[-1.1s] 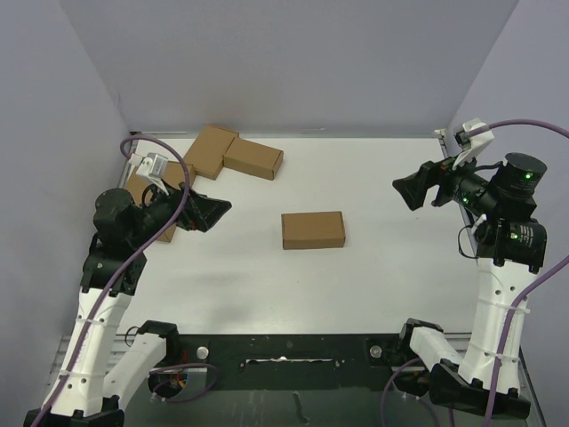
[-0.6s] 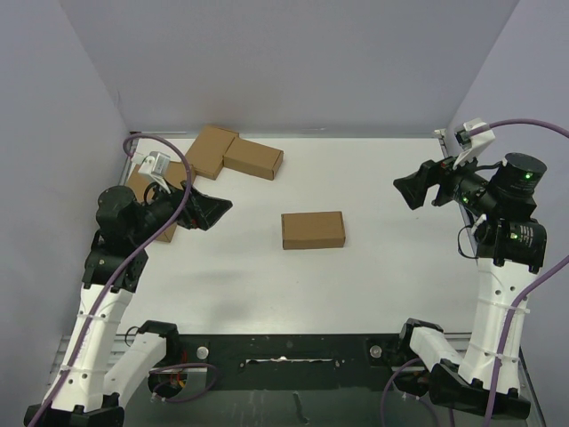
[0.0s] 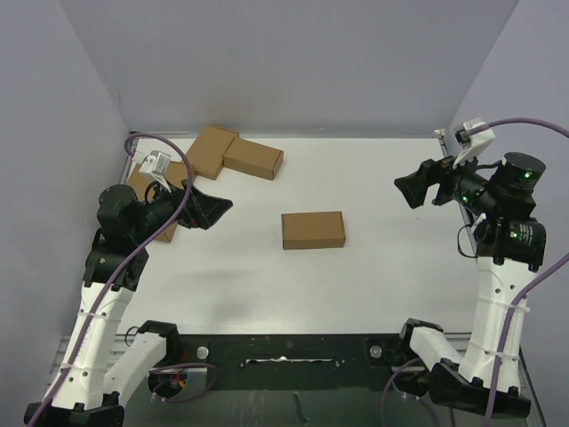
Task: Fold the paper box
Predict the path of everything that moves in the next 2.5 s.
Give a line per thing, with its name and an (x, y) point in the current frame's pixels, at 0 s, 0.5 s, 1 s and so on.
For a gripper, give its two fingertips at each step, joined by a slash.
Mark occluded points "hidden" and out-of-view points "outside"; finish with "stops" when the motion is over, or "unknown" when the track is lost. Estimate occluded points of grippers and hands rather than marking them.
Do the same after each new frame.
robot's left gripper: (208, 196)/(231, 201) (210, 193)/(233, 198) (206, 185)/(231, 191) stops

